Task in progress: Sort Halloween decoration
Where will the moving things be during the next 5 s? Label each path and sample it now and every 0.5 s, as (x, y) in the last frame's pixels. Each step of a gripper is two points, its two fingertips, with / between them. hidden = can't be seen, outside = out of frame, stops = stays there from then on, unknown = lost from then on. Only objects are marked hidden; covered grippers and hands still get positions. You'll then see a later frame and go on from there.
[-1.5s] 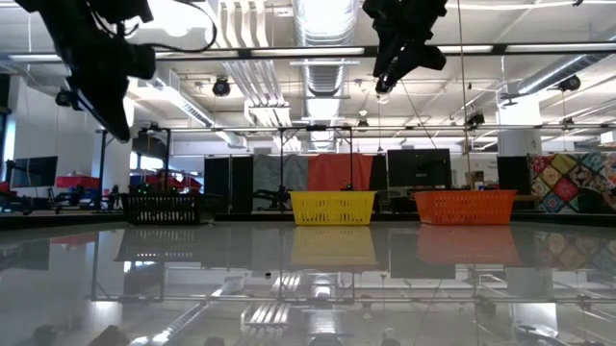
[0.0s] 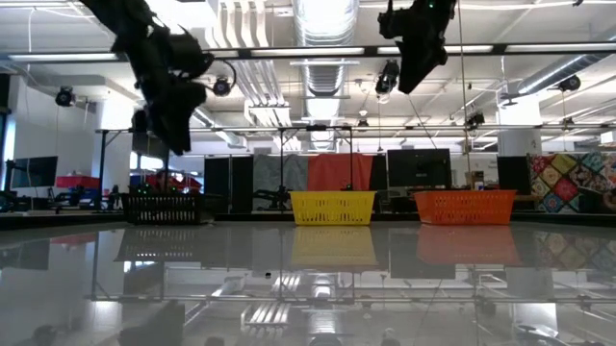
robot's left gripper: (180, 157)/(186, 154) (184, 83)/(189, 77) (165, 21)/(168, 12) (140, 14)/(143, 2) (131, 6)/outside outside (130, 27)/(131, 15) (150, 45)/(149, 33) (161, 94)/(162, 84) (143, 129)/(151, 122) (151, 143)/(158, 138)
robot's right gripper: (399, 91)/(403, 94) (418, 66)/(423, 74) (448, 17)/(448, 32) (478, 5)/(468, 24) (494, 26)/(481, 43) (490, 61)/(478, 76) (489, 78)/(478, 93) (489, 81)/(478, 97) (489, 87)/(478, 102) (489, 89)/(478, 103) (488, 103)/(476, 114)

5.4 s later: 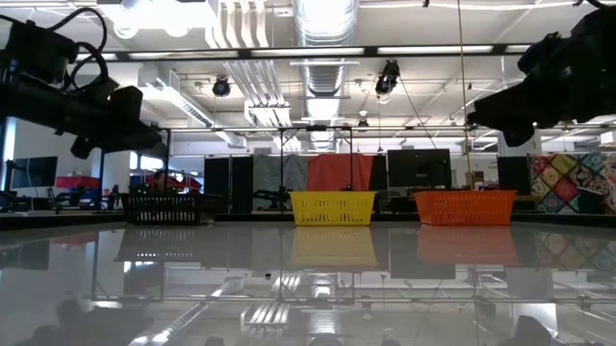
robot's left gripper: (153, 146)/(161, 142) (153, 141)/(159, 138) (153, 135)/(159, 131) (155, 129)/(160, 125) (159, 125)/(163, 120) (160, 127)/(163, 122) (159, 122)/(163, 117) stops
robot's right gripper: (477, 124)/(470, 133) (467, 113)/(466, 123) (469, 106)/(467, 117) (469, 104)/(466, 115) (469, 104)/(466, 115) (469, 104)/(466, 115) (471, 97)/(468, 108) (471, 103)/(468, 114) stops

